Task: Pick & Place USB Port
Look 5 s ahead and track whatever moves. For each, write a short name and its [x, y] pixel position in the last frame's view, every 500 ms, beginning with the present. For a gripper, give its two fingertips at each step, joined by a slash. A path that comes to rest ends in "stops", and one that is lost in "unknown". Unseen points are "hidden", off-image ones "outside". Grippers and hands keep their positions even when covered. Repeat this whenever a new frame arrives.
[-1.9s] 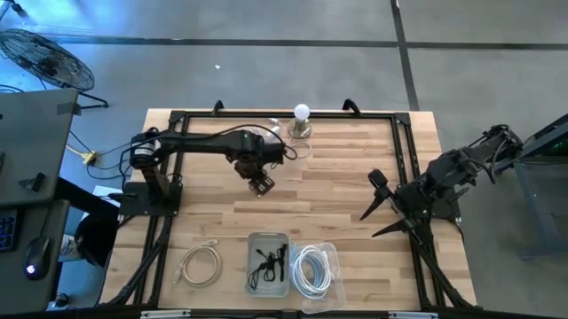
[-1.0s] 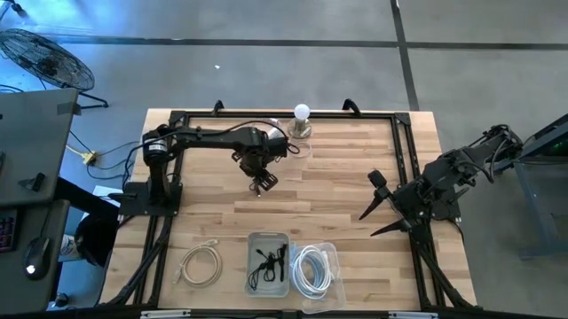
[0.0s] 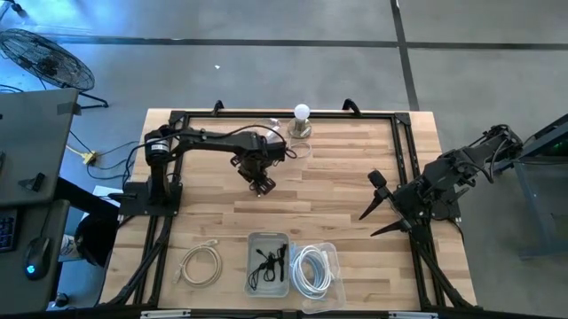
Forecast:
small black USB cable: [258, 183] [260, 183] [262, 184] [264, 188] [263, 209] hidden hidden hidden hidden hidden hidden
robot's left gripper: [251, 181]/[256, 187] [254, 183]/[259, 188] [253, 188]/[253, 188] [257, 187]/[257, 187] [258, 204]/[258, 204] [259, 261]/[259, 261] [263, 270]/[263, 270] [258, 264]/[260, 266] [246, 260]/[253, 267] [228, 262]/[234, 271] [228, 259]/[233, 269]
robot's right gripper: [370, 235]/[360, 221] [370, 235]/[360, 221] [369, 233]/[359, 218] [369, 233]/[359, 218] [371, 235]/[360, 221] [378, 243]/[366, 229] [389, 255]/[376, 241] [398, 263]/[383, 249] stops

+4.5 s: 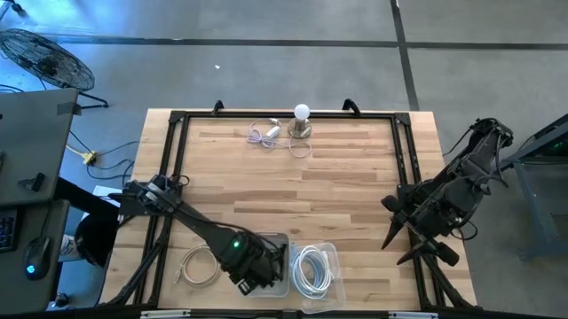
robot's left gripper: [228, 262]/[234, 271] [228, 259]/[233, 269] [232, 257]/[236, 267] [231, 253]/[237, 262] [227, 255]/[232, 264] [229, 251]/[235, 260] [232, 252]/[235, 263] [242, 251]/[245, 262] [242, 246]/[244, 258] [237, 239]/[243, 260] [217, 259]/[230, 276]

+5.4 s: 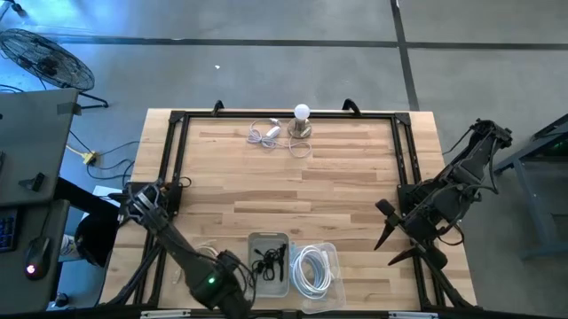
robot's left gripper: [206, 273]/[221, 289] [214, 265]/[228, 280] [210, 272]/[224, 286] [209, 269]/[222, 283] [213, 273]/[218, 278] [215, 278]/[215, 278] [215, 281]/[215, 281] [215, 281]/[215, 281] [213, 279]/[214, 280] [200, 274]/[205, 280] [211, 278]/[217, 287]

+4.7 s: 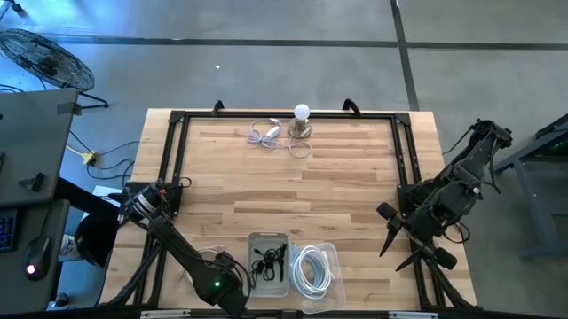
coiled beige cable: [204, 268] [205, 268] [206, 269] [207, 269] [237, 246] [281, 222] [329, 205] [340, 202] [338, 199] stops
robot's left gripper: [202, 275]/[208, 282] [212, 278]/[218, 287] [217, 282]/[222, 291] [215, 284]/[216, 286] [227, 273]/[228, 275] [293, 244]/[294, 246] [345, 229]/[346, 232] [352, 223]/[352, 226] [346, 220]/[346, 222] stops
robot's right gripper: [396, 271]/[381, 258] [396, 271]/[381, 258] [396, 271]/[381, 258] [395, 270]/[380, 257] [395, 270]/[380, 257] [396, 271]/[381, 257] [386, 257]/[374, 241] [362, 216]/[356, 200] [355, 203]/[351, 189] [351, 208]/[347, 194] [338, 221]/[333, 208]

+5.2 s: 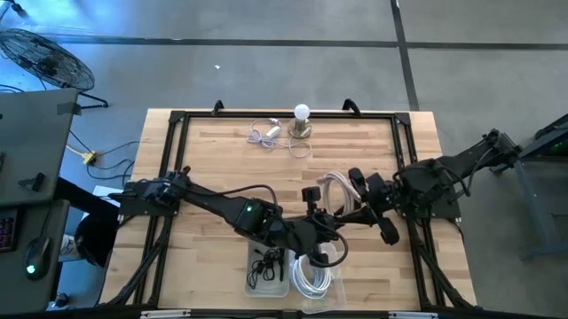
coiled beige cable: [339, 196] [345, 191] [360, 174] [366, 187] [354, 226] [330, 243] [324, 264] [326, 265] [326, 267] [323, 269] [316, 268]
robot's left gripper: [343, 221]/[344, 223] [346, 223]/[347, 228] [344, 231]/[344, 237] [330, 224]/[331, 230] [280, 187]/[281, 193] [249, 187]/[249, 193] [245, 193]/[245, 198] [245, 194]/[244, 199] [245, 195]/[244, 200] [245, 196]/[244, 201] [246, 200]/[245, 205]
robot's right gripper: [336, 219]/[334, 213] [339, 215]/[339, 213] [355, 189]/[355, 188] [369, 217]/[369, 216] [353, 246]/[353, 245] [324, 257]/[324, 256] [317, 283]/[317, 283] [321, 281]/[321, 280] [323, 284]/[323, 283] [318, 291]/[319, 290] [310, 283]/[312, 278]

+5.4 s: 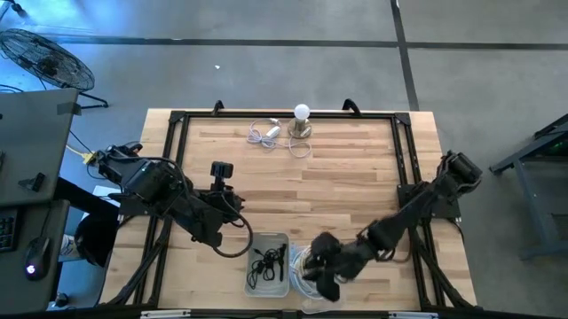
robot's left gripper: [245, 200]/[244, 205] [234, 157]/[235, 162] [227, 122]/[228, 127] [237, 135]/[238, 139] [245, 141]/[247, 145] [246, 146]/[247, 151] [247, 150]/[248, 154] [247, 150]/[248, 154] [248, 149]/[249, 154] [252, 148]/[253, 153] [262, 158]/[262, 163]
robot's right gripper: [303, 279]/[304, 271] [325, 201]/[324, 191] [375, 131]/[376, 131] [374, 167]/[374, 167] [372, 182]/[372, 182] [361, 181]/[361, 181] [354, 181]/[354, 181] [353, 185]/[353, 185] stops

